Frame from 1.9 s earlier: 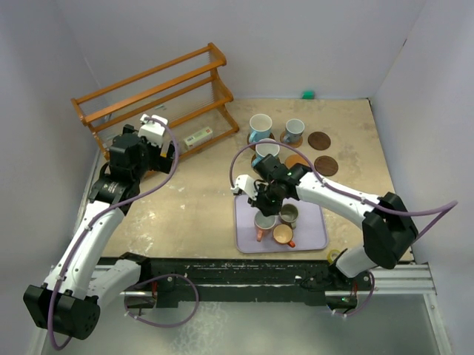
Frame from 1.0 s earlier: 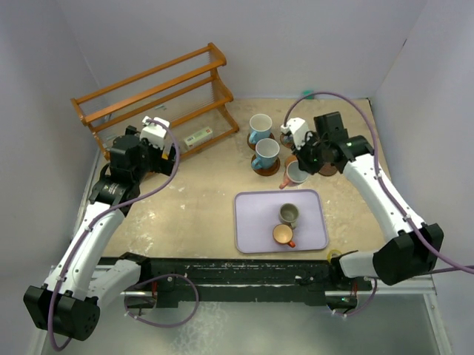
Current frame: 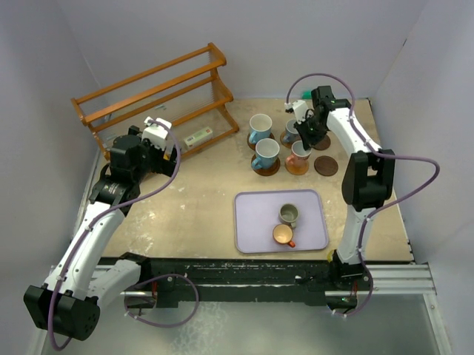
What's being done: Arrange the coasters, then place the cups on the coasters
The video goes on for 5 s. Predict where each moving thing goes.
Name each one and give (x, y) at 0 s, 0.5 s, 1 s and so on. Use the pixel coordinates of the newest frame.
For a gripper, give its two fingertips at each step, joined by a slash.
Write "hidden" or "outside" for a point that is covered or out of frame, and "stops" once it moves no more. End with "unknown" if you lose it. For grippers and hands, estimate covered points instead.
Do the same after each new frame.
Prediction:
robot's left gripper: (148, 143)/(176, 156) (148, 143)/(176, 156) (148, 143)/(175, 156) (147, 145)/(175, 157) (147, 144)/(174, 157) (146, 145)/(173, 158) (144, 146)/(172, 158) (143, 146)/(171, 159) (145, 151)/(172, 164) stops
robot's right gripper: (305, 148)/(306, 148) (305, 149)/(305, 149) (304, 150)/(305, 149) (303, 151)/(304, 150) (303, 152)/(305, 150) (303, 150)/(309, 143) (311, 150)/(319, 141) (306, 190)/(312, 179) (292, 209)/(297, 198) (282, 214)/(285, 202) (286, 210)/(288, 199)

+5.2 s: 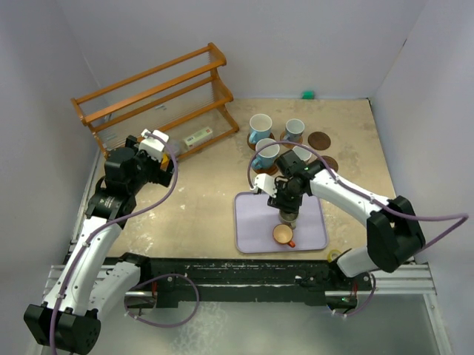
small olive-gray cup: (289, 215) (287, 216) (297, 198) (313, 170) (327, 144) (333, 131) (328, 131) (324, 133) (321, 137) stops
robot's right gripper: (286, 212)/(288, 202) (286, 208)/(286, 206) (291, 202)/(292, 201) (308, 174)/(309, 173) (337, 132)/(338, 131) (341, 125)/(342, 125) (335, 125)/(336, 124) (331, 128)/(332, 128) (327, 133)/(328, 133) stops

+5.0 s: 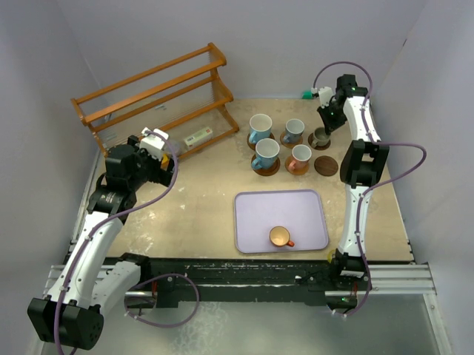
small orange cup: (280, 237) (280, 237) (280, 237) (280, 237) (280, 237) (280, 237) (280, 237) (280, 237) (279, 241) (281, 235) (289, 215)
robot's left gripper: (149, 152)/(175, 166) (150, 152)/(175, 166) (149, 152)/(175, 165) (147, 151)/(173, 164) (145, 153)/(172, 167) (142, 153)/(169, 165) (139, 152)/(166, 164) (139, 153)/(166, 164) (140, 154)/(167, 165) (141, 154)/(168, 166) (144, 155)/(170, 167)
robot's right gripper: (327, 133)/(328, 132) (326, 132)/(330, 130) (333, 119)/(340, 115) (326, 151)/(337, 144) (307, 206)/(313, 191) (294, 226)/(296, 208) (278, 234)/(276, 216) (273, 240)/(271, 231) (275, 234)/(274, 233) (278, 225)/(278, 224) (288, 206)/(288, 205)

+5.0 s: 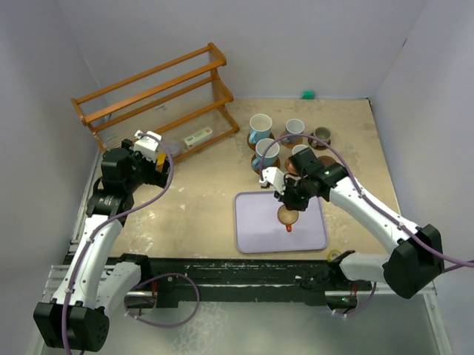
small orange cup: (288, 216) (299, 207) (314, 195) (329, 176) (329, 163) stops
robot's right gripper: (287, 208)/(288, 206) (300, 199)/(301, 198) (320, 189)/(321, 189) (337, 170)/(338, 170) (338, 156)/(339, 156) (334, 158)/(335, 157) (335, 155)/(335, 155) (333, 159)/(334, 158) (334, 159)/(334, 159) (333, 161)/(335, 160) (332, 157)/(343, 152)

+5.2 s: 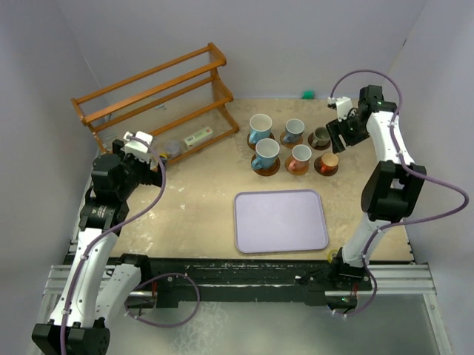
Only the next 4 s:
robot's left gripper: (138, 152)/(167, 163) (111, 142)/(144, 148) (106, 152)/(139, 158) (120, 156)/(150, 162) (121, 158)/(151, 163) (118, 159)/(150, 165) (117, 160)/(148, 165) stops
robot's right gripper: (334, 152)/(349, 144) (334, 162)/(356, 151) (337, 171)/(364, 161) (335, 175)/(364, 169) (338, 176)/(369, 171) stops

